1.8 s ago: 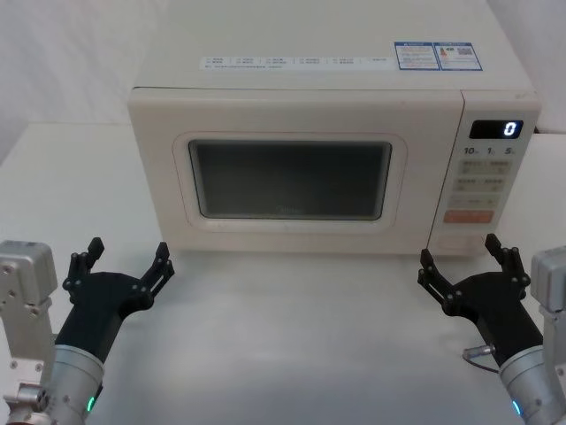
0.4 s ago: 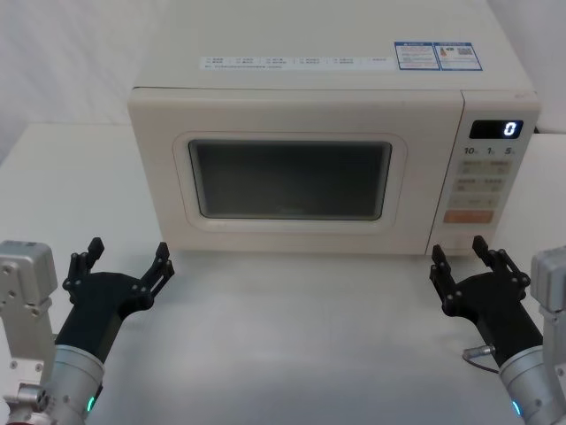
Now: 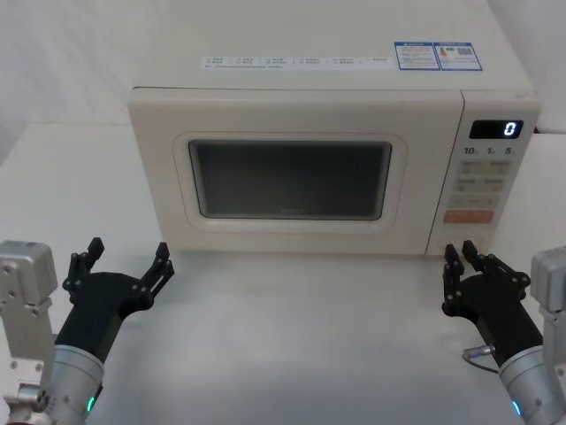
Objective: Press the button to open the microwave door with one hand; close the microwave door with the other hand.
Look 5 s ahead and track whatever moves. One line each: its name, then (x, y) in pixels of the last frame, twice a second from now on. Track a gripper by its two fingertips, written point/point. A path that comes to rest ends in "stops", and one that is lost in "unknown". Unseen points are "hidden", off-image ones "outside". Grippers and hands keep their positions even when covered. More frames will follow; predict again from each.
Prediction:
right gripper: (450, 247)/(468, 243) (457, 248)/(464, 247) (457, 248)/(464, 247) (461, 249)/(468, 248) (464, 250)/(471, 250) (463, 254)/(470, 254) (459, 255)/(466, 254) (455, 250)/(462, 249) (455, 246)/(461, 246) (454, 241)/(460, 241) (453, 237)/(460, 237)

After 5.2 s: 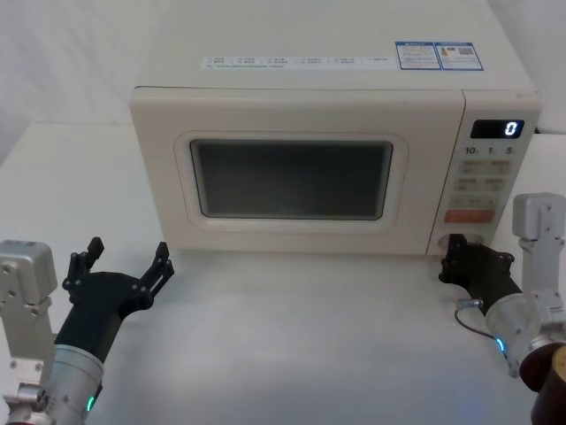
cream microwave door: (295, 169) (293, 217) (225, 260) (171, 263) (176, 262) stops
right gripper: (453, 236)/(460, 236) (452, 234)/(460, 234) (455, 231)/(463, 231) (460, 232)/(468, 232) (460, 233)/(468, 233) (450, 240)/(457, 239) (442, 246)/(449, 245) (467, 242)/(474, 241) (512, 230)/(519, 229) (532, 223)/(542, 221) (520, 223)/(551, 217)

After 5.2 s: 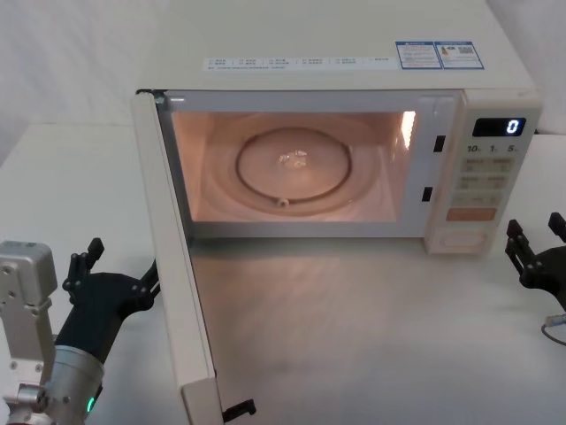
left gripper: (97, 241)/(163, 245) (97, 241)/(163, 245) (98, 240)/(162, 245) (105, 240)/(155, 244) (118, 243)/(140, 245) (124, 245)/(132, 246) (125, 245)/(132, 246) (125, 245)/(132, 246) (119, 238)/(126, 239) (109, 227)/(116, 228) (96, 215)/(104, 217)
right gripper: (513, 223)/(555, 215) (503, 226)/(564, 214) stops

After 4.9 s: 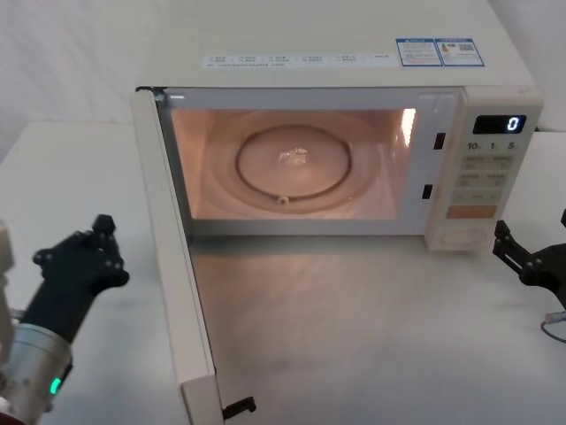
cream microwave door: (179, 262) (179, 262) (179, 262) (254, 258) (279, 243) (292, 222) (298, 202) (299, 189) (298, 183) (298, 177) (297, 173)
left gripper: (101, 218)/(109, 219) (76, 205)/(85, 208) (134, 219)/(141, 224) (201, 213)/(209, 220) (251, 193)/(259, 198) (279, 175)/(287, 179) (316, 160)/(324, 164) (343, 149)/(351, 154) (341, 139)/(348, 143) (338, 129)/(345, 132) (336, 121)/(343, 125)

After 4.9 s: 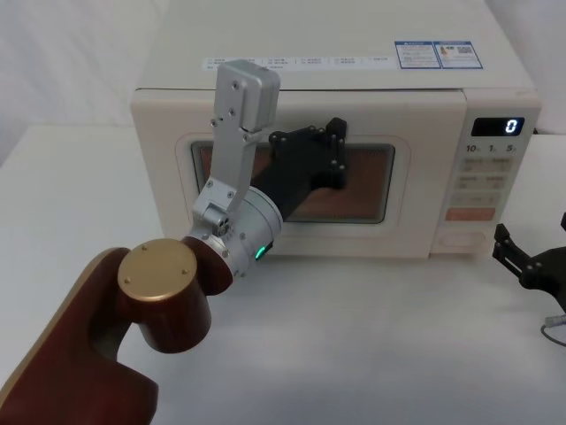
left gripper: (336, 120)/(343, 124) (337, 126)/(344, 129) (339, 134)/(346, 137) (339, 155)/(347, 158) (311, 189)/(319, 193) (243, 217)/(251, 219) (169, 232)/(177, 235) (109, 249)/(116, 250) (98, 245)/(130, 248) (87, 243)/(144, 249) (81, 243)/(149, 250)

